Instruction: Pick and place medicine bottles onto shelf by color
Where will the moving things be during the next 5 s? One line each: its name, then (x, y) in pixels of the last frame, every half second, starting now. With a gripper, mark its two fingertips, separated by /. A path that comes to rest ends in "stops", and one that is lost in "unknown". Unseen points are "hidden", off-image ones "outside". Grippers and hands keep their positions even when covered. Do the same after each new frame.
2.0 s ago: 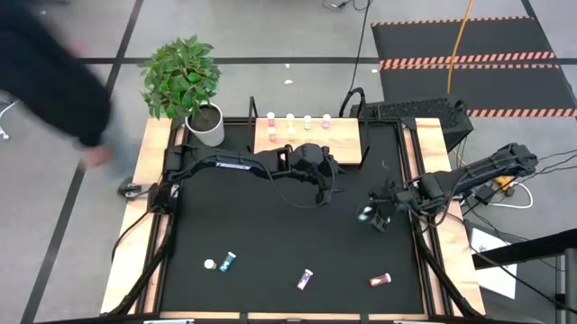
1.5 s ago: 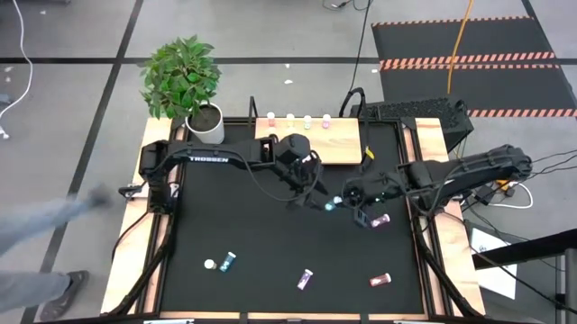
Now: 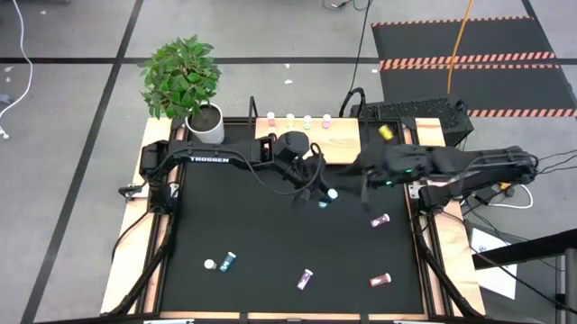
teal medicine bottle: (327, 199) (335, 187) (343, 174) (344, 173) (344, 175) (342, 177) (337, 176) (334, 172) stops
left gripper: (325, 202)/(330, 194) (333, 189)/(337, 182) (341, 177)/(344, 169) (342, 178)/(344, 168) (342, 182)/(343, 169) (338, 184)/(339, 168) (326, 177)/(327, 160) (327, 173)/(330, 155) (330, 175)/(333, 158) (333, 176)/(336, 161) (335, 176)/(338, 164)

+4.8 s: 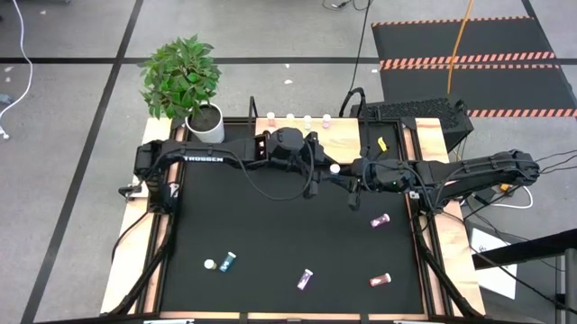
teal medicine bottle: (334, 172) (334, 172) (334, 166) (320, 132) (312, 127) (309, 134) stops
small black camera: hidden hidden hidden (296, 318) (297, 307) stops
left gripper: (334, 176)/(337, 165) (335, 175)/(338, 164) (335, 167)/(337, 157) (320, 135)/(321, 127) (312, 131)/(314, 123) (310, 137)/(313, 130) (310, 139)/(315, 131) (310, 139)/(315, 131) (312, 139)/(314, 131) (314, 139)/(313, 130) (315, 137)/(313, 126)
right gripper: (330, 180)/(335, 172) (330, 180)/(335, 172) (330, 175)/(335, 166) (344, 174)/(348, 159) (347, 173)/(351, 158) stops

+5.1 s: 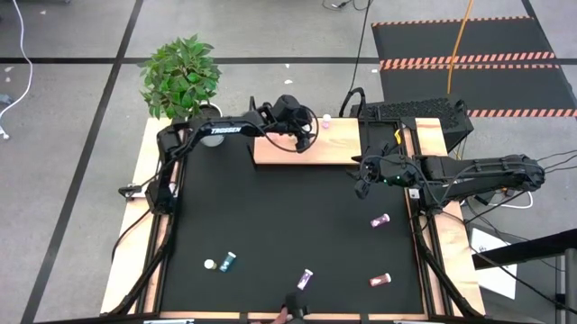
magenta medicine bottle: (380, 221) (380, 221) (380, 221) (380, 221) hidden hidden hidden hidden (341, 205) (341, 176) (335, 157)
left gripper: (316, 136)/(313, 124) (318, 129)/(313, 115) (313, 198)/(314, 184) (287, 226)/(290, 211) (279, 233)/(283, 218) (272, 239)/(276, 223) (267, 242)/(272, 227) (269, 235)/(273, 220) (299, 193)/(302, 176) (331, 184)/(333, 167) (336, 163)/(338, 143)
right gripper: (348, 172)/(351, 157) (343, 181)/(349, 167) (340, 216)/(343, 206) (343, 251)/(341, 240) (359, 239)/(355, 227) (371, 229)/(367, 218) (377, 227)/(372, 216) (368, 222)/(364, 215) (341, 212)/(345, 205) (341, 182)/(346, 173) (336, 163)/(339, 152)

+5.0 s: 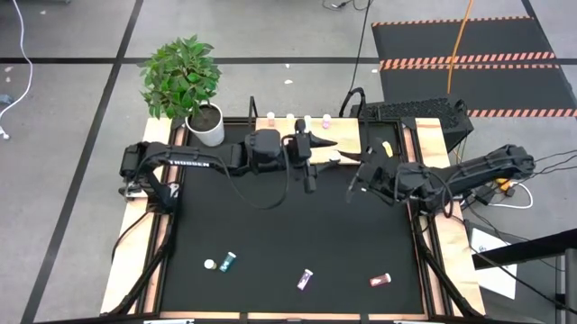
magenta medicine bottle: (335, 157) (337, 147) (336, 149) (335, 150) (335, 150) (335, 146) (332, 135) (330, 127) (331, 121) (336, 117) (341, 120)
left gripper: (336, 163)/(338, 143) (337, 151)/(338, 138) (337, 154)/(339, 139) (336, 156)/(339, 141) (337, 155)/(339, 142) (338, 150)/(337, 139) (336, 137)/(334, 127) (336, 127)/(334, 118) (338, 121)/(336, 113) (338, 114)/(336, 107) (339, 116)/(336, 108)
right gripper: (336, 163)/(339, 152) (336, 152)/(343, 142) (335, 154)/(342, 144) (334, 156)/(341, 146) (334, 156)/(341, 146) (334, 156)/(343, 143) (338, 155)/(352, 139) (346, 154)/(360, 139) (348, 153)/(363, 141) (353, 150)/(361, 136) (356, 149)/(358, 134)

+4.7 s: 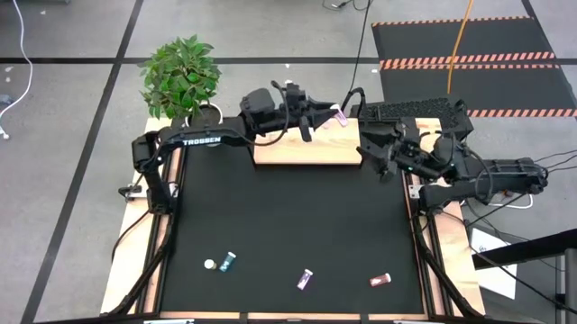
magenta medicine bottle: (339, 115) (342, 123) (344, 128) (343, 129) (343, 132) (343, 134) (343, 137) (342, 141) (340, 141) (337, 137) (337, 136)
left gripper: (338, 111)/(335, 103) (340, 120)/(337, 111) (340, 126)/(338, 116) (340, 128)/(338, 117) (339, 131)/(340, 119) (339, 132)/(339, 119) (334, 136)/(333, 118) (331, 140)/(330, 118) (331, 141)/(332, 123) stops
right gripper: (356, 148)/(361, 132) (356, 150)/(357, 135) (354, 147)/(353, 133) (350, 140)/(349, 128) (351, 144)/(350, 132) (347, 146)/(350, 134) (345, 146)/(349, 136) (342, 147)/(346, 139) (338, 147)/(343, 138) (337, 144)/(341, 135) (337, 143)/(341, 134)

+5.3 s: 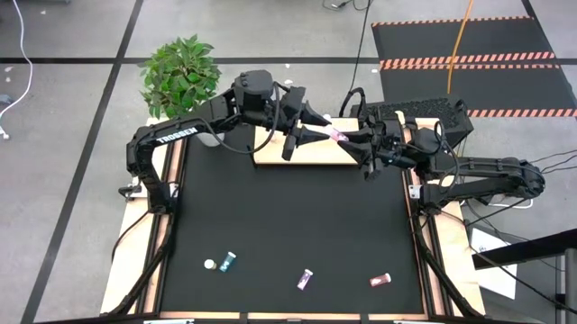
magenta medicine bottle: (336, 135) (336, 135) (335, 136) (335, 136) (331, 139) (318, 198) (318, 198) (318, 197) (320, 190) (326, 172) (331, 154)
left gripper: (330, 137)/(332, 124) (330, 137)/(332, 125) (331, 138)/(333, 125) (331, 138)/(333, 125) (332, 138)/(333, 126) (329, 133)/(330, 129) (326, 133)/(327, 124) (324, 133)/(323, 118) (323, 137)/(323, 119) (326, 145)/(326, 127) (329, 153)/(330, 136)
right gripper: (337, 142)/(341, 133) (336, 143)/(340, 134) (335, 143)/(340, 134) (336, 143)/(339, 134) (336, 142)/(336, 133) (336, 144)/(336, 135) (330, 166)/(330, 157) (324, 188)/(324, 179) (321, 195)/(322, 185) (324, 177)/(326, 167) (327, 159)/(330, 150)

